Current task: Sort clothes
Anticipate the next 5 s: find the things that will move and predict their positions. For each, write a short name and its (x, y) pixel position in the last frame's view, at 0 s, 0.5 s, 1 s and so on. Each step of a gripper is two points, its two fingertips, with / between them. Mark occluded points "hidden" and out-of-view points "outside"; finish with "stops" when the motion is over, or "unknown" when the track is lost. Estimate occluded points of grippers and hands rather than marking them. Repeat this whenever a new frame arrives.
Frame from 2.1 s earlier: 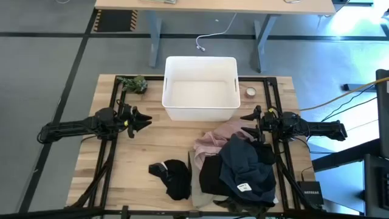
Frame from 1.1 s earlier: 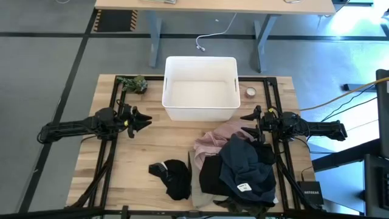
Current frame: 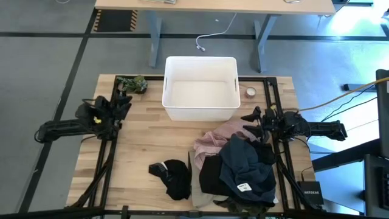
large black garment: (230, 172) (230, 172) (230, 172) (230, 172) (230, 172) (230, 171) (229, 162) (233, 133) (239, 113) (241, 98) (232, 107)
navy blue garment: (246, 170) (246, 170) (246, 170) (246, 170) (246, 170) (246, 170) (249, 167) (255, 156) (259, 146) (263, 137) (262, 136)
robot's left gripper: (135, 99)/(134, 105) (164, 95)/(164, 102) (171, 96)/(171, 103) stops
robot's right gripper: (243, 127)/(241, 119) (249, 122)/(245, 114) (251, 129)/(246, 120) (230, 152)/(227, 139) (219, 170)/(215, 157) (215, 161)/(214, 160) (209, 139)/(209, 138) (223, 59)/(223, 58) outside outside (212, 13)/(213, 12)

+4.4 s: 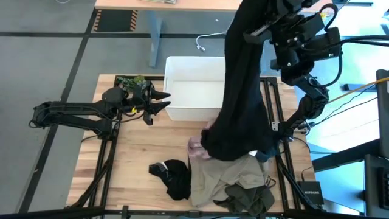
large black garment: (243, 96) (234, 105) (225, 114) (226, 122) (225, 124) (224, 123) (221, 117) (219, 87) (210, 68) (195, 68) (197, 80)
robot's right gripper: outside (213, 6)/(213, 6) (213, 44)/(218, 37) (222, 94)/(225, 81) (224, 115)/(225, 103) (222, 112)/(223, 105) (220, 104)/(220, 104) (228, 53)/(228, 52) outside (202, 21)/(203, 20) (211, 62)/(212, 61)

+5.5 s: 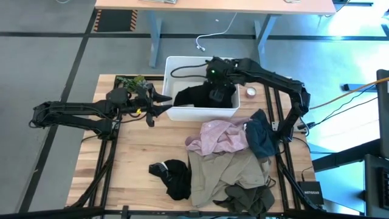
small black garment: (173, 178) (173, 178) (173, 178) (173, 178) (173, 179) (174, 179) (174, 178) (183, 154) (195, 124) (193, 77) (193, 88)
robot's left gripper: (172, 99)/(172, 105) (173, 100)/(173, 106) (183, 110)/(183, 116) (182, 153)/(180, 160) (177, 170)/(174, 176) (175, 173)/(172, 179) (174, 175)/(174, 175) (178, 167)/(178, 167) (185, 120)/(185, 121) (187, 75)/(187, 76) (185, 72)/(188, 75)
robot's right gripper: (215, 82)/(216, 81) (220, 92)/(222, 83) (231, 129)/(232, 116) (232, 169)/(233, 156) (233, 170)/(234, 156) (233, 169)/(235, 155) stops

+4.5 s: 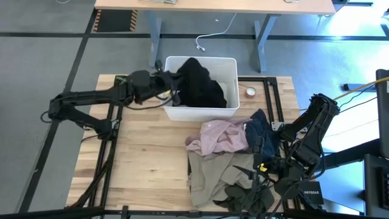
small black garment: (193, 77) (193, 88) (194, 92) (194, 96) stops
navy blue garment: (262, 134) (262, 134) (262, 134) (262, 134) (261, 134) (260, 134) (259, 134) (257, 132) (242, 120) (229, 107) (217, 95)
robot's left gripper: (187, 75)/(187, 76) (185, 72)/(188, 75) (182, 84)/(185, 90) (186, 96)/(188, 103) (185, 99)/(187, 106) stops
robot's right gripper: (233, 166)/(235, 153) (233, 166)/(235, 153) (233, 167)/(235, 153) (229, 150)/(232, 138) (249, 145)/(254, 136) (253, 146)/(258, 137) (250, 148)/(252, 143) (247, 139)/(247, 139) (239, 111)/(239, 111) (230, 67)/(230, 66) (218, 48)/(219, 47)

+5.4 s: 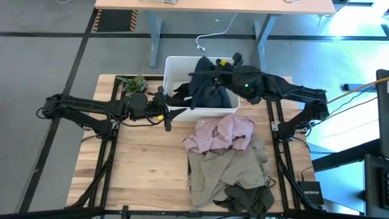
navy blue garment: (208, 85) (206, 89) (204, 93) (204, 94) (204, 94) (204, 94) (204, 94) (204, 94) (204, 94) hidden hidden
beige garment: (224, 174) (224, 174) (224, 174) (224, 174) (224, 174) (224, 174) (224, 173) (218, 165) (208, 143) (216, 108) (211, 91)
robot's right gripper: (206, 68)/(208, 65) (215, 69)/(223, 60) (216, 120)/(218, 109) (229, 158)/(229, 148) (224, 184)/(223, 173) (222, 181)/(220, 172) (222, 173)/(222, 172) (213, 162)/(213, 162) (213, 132)/(213, 132) (221, 81)/(221, 81) (215, 32)/(215, 32)

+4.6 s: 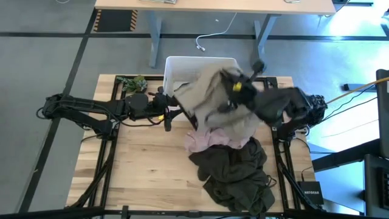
beige garment: (219, 101) (209, 88) (204, 82) (203, 84) stops
dark olive garment: (235, 175) (235, 175) (235, 175) (235, 175) (235, 175) (235, 175) (235, 175) (231, 174) (227, 173) (226, 173) (226, 176)
robot's right gripper: (222, 70)/(222, 70) (211, 32)/(211, 31) (215, 53)/(215, 53) (211, 65)/(215, 60) (214, 87)/(220, 77) (226, 140)/(227, 128) (228, 171)/(228, 160) (223, 168)/(223, 159) (216, 160)/(216, 156) (214, 160)/(214, 160) (209, 153)/(209, 152)

